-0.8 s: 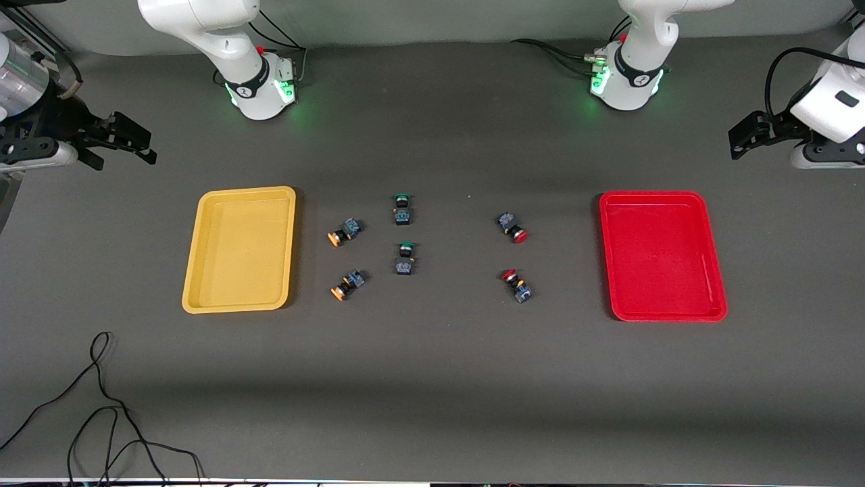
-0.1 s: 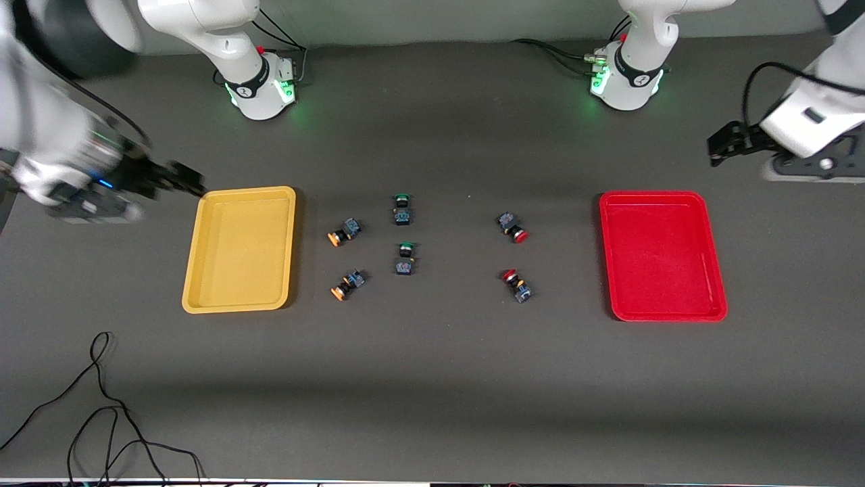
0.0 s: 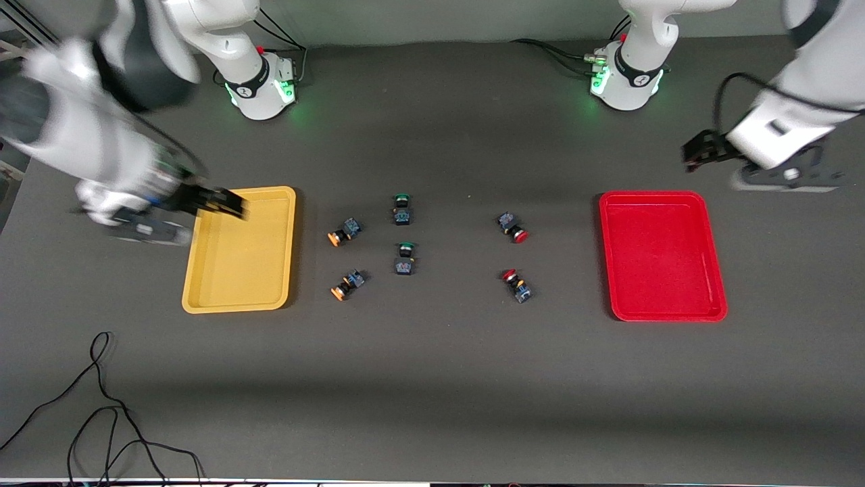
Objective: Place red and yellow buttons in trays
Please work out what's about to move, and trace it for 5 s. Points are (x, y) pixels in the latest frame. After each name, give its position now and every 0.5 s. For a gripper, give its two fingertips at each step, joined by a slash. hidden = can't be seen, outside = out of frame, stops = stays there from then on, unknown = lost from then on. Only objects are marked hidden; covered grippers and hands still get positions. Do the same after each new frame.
yellow push button: (343, 233) (343, 233) (343, 233) (342, 232) (313, 227) (261, 222) (237, 217) (242, 222) stops
red push button: (512, 227) (512, 227) (512, 227) (512, 227) (512, 227) (524, 218) (632, 215) (648, 217) hidden hidden (638, 219)
robot's left gripper: (690, 168)/(745, 169) (588, 210)/(633, 202) (531, 232)/(564, 216) (509, 234)/(538, 218) (503, 238)/(527, 223) (513, 232)/(525, 225) (633, 227)/(649, 220) (644, 222)/(659, 218) (635, 228)/(655, 221) (613, 241)/(652, 229) (518, 298)/(550, 278)
robot's right gripper: (201, 212)/(243, 215) (311, 224)/(340, 240) (334, 223)/(359, 241) (343, 232)/(353, 240) (320, 225)/(332, 234) (253, 219)/(265, 227) (240, 214)/(251, 220) (241, 221)/(251, 227) (234, 230)/(259, 243) (295, 274)/(318, 298) (337, 275)/(358, 301)

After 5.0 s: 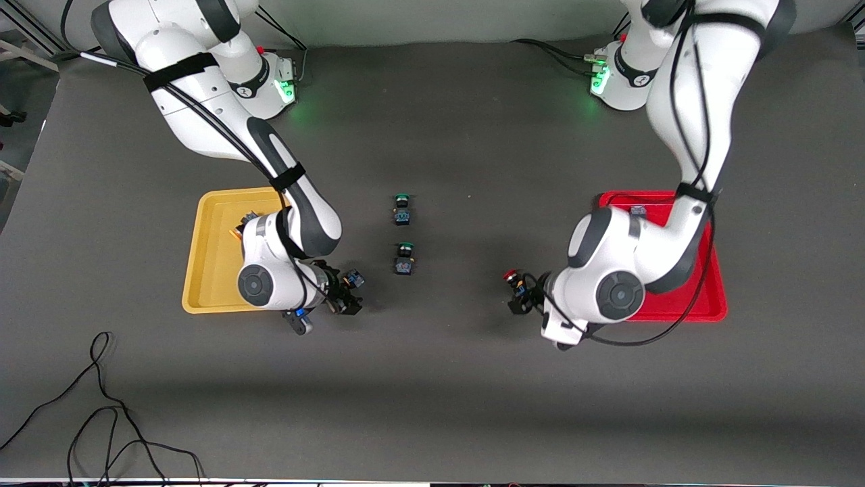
yellow push button: (347, 285) (343, 284) (309, 277) (253, 272) stops
red push button: (516, 285) (517, 285) (517, 285) (520, 282) (577, 250) (673, 239) (676, 245) (674, 251) stops
robot's left gripper: (518, 298)/(550, 278) (516, 312)/(546, 292) (510, 297)/(534, 282) (517, 292)/(527, 286) (571, 259)/(584, 253) (669, 248)/(683, 245) (672, 252)/(684, 250) (666, 253)/(686, 251) (665, 259)/(706, 257) (698, 248)/(752, 246) (721, 219)/(780, 216)
robot's right gripper: (337, 275)/(358, 301) (349, 268)/(364, 286) (314, 259)/(323, 268) (252, 261)/(261, 269) (245, 255)/(263, 269) (189, 221)/(221, 237) (129, 167)/(173, 165) (118, 171)/(166, 167) (120, 175)/(168, 171) (119, 176)/(166, 172) (111, 178)/(159, 173)

